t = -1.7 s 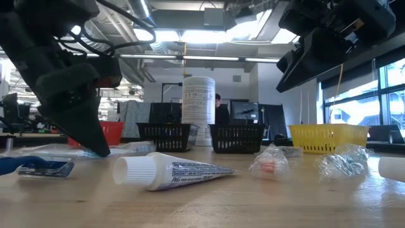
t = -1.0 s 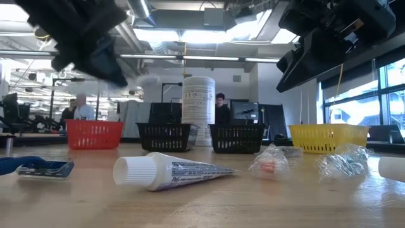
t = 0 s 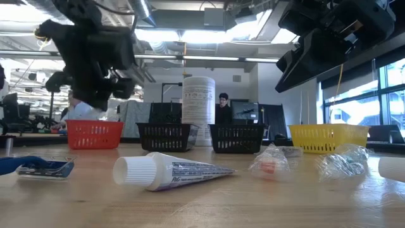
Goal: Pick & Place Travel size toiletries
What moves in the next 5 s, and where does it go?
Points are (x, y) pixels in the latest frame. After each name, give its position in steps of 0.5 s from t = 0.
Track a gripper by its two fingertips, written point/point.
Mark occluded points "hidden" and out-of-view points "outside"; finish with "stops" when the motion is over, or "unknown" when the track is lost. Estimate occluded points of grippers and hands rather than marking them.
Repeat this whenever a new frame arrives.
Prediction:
wrapped blue toothbrush: (96, 115) (96, 122) (95, 129) stops
robot's left gripper: (102, 109)/(104, 110) (99, 122)/(103, 122) (94, 129)/(100, 130) (94, 119)/(101, 121) (110, 102)/(116, 103) (143, 86)/(148, 85) (165, 68)/(168, 65) (136, 53)/(135, 43) (5, 70)/outside outside outside
robot's right gripper: (285, 86)/(277, 90) (284, 86)/(278, 90) (285, 86)/(277, 90) (285, 86)/(277, 90) (283, 85)/(275, 89) (272, 79)/(263, 85) (269, 105)/(257, 109) (273, 101)/(259, 106) (262, 98)/(250, 100) (246, 95)/(238, 97) (246, 95)/(239, 97)

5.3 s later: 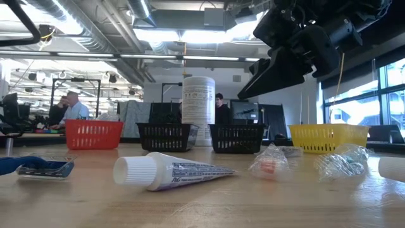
small silvery tube: hidden hidden hidden (161, 102) (173, 122) (172, 138) stops
robot's left gripper: outside outside (20, 136)/(14, 136) (164, 103)/(165, 104) (170, 120)/(171, 121) (164, 139)/(166, 140) (167, 130)/(168, 131) (172, 87)/(174, 85) (169, 81)/(171, 79) stops
robot's right gripper: (245, 95)/(239, 97) (246, 95)/(239, 97) (263, 98)/(255, 103) (277, 93)/(269, 98) (281, 90)/(272, 95) (277, 89)/(264, 97) (275, 84)/(261, 94) (315, 78)/(293, 93) outside outside outside

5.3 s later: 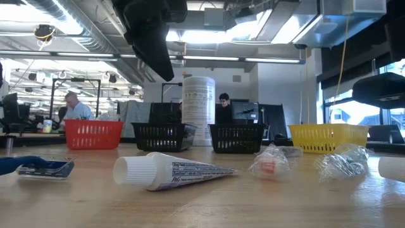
small white tube: hidden hidden (257, 98) (242, 104) (234, 116) (234, 138) hidden hidden hidden hidden hidden
robot's left gripper: (170, 80)/(171, 79) (137, 55)/(139, 54) (132, 43)/(134, 42) (132, 43)/(134, 42) (132, 43)/(134, 42) (132, 43)/(134, 42) (129, 44)/(132, 42) (95, 65)/(95, 58) (14, 114)/(13, 104) outside outside
robot's right gripper: outside outside/(385, 150) (253, 99)/(249, 95) (225, 105)/(227, 103) (221, 116)/(225, 115) (219, 125)/(223, 123) (236, 105)/(238, 106) (258, 93)/(255, 96) (262, 88)/(258, 89) (259, 89)/(254, 89) (249, 92)/(247, 92)

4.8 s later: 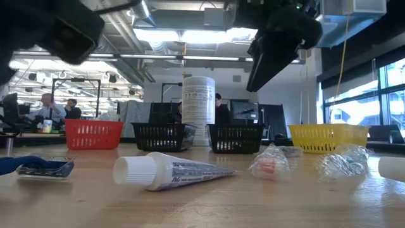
blue razor: (28, 167) (27, 166) (36, 143) (74, 107) (153, 51) (223, 3) (232, 3) hidden hidden (236, 13) (274, 42)
robot's left gripper: outside outside outside (88, 104)/(89, 102) (169, 29)/(170, 28) outside outside outside outside outside (223, 28)/(226, 25)
robot's right gripper: (253, 90)/(249, 90) (248, 93)/(245, 93) (238, 87)/(234, 87) (272, 51)/(267, 53) (275, 23)/(270, 30) (260, 30)/(255, 38) (242, 7)/(236, 21) outside/(218, 9) (219, 5)/(219, 8) (224, 17)/(223, 19) (270, 62)/(269, 63)

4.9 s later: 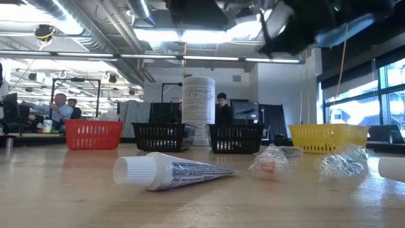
blue razor: (266, 34) (310, 78) (307, 90) (309, 107) (315, 119) (327, 118) (323, 119) (321, 124) (321, 131) (320, 138) (321, 141)
robot's left gripper: (224, 27)/(227, 24) (222, 31)/(224, 29) (222, 32)/(224, 29) (218, 36)/(221, 34) (217, 38)/(220, 35) (217, 38)/(220, 35) (217, 38)/(220, 35) (217, 37)/(220, 35) (216, 38)/(219, 36) (216, 38)/(219, 36) (194, 37)/(195, 34)
robot's right gripper: (257, 51)/(257, 51) (311, 96)/(311, 95) (317, 101)/(317, 101) (327, 123)/(326, 122) (334, 135)/(332, 134) (351, 126)/(348, 125) (345, 128)/(343, 127) (343, 132)/(341, 132) (342, 135)/(339, 134) (342, 135)/(334, 132) (306, 105)/(303, 104)

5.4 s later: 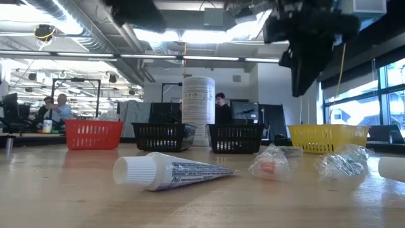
wrapped red toothbrush: (270, 163) (270, 163) (270, 163) (267, 164) (255, 157) (227, 126) (209, 113) (204, 114) (202, 113) (199, 111) (199, 110)
white toothpaste tube: (170, 172) (170, 172) (170, 172) (170, 172) (157, 171) stops
robot's left gripper: (165, 32)/(166, 28) (163, 56)/(164, 51) (163, 56)/(164, 50) (163, 56)/(164, 51) (163, 56)/(165, 50) (167, 62)/(168, 58) (183, 82)/(183, 80) (195, 102)/(192, 97) (194, 114)/(192, 113) (193, 114)/(192, 113) (190, 117)/(190, 116)
robot's right gripper: (299, 95)/(295, 97) (294, 65)/(286, 69) (280, 133)/(259, 127) (279, 170)/(256, 161) (266, 165)/(263, 164) (226, 125)/(225, 125) (210, 115)/(209, 114) (204, 113)/(204, 112) (202, 111)/(202, 111) (199, 109)/(199, 109) (198, 108)/(197, 108)

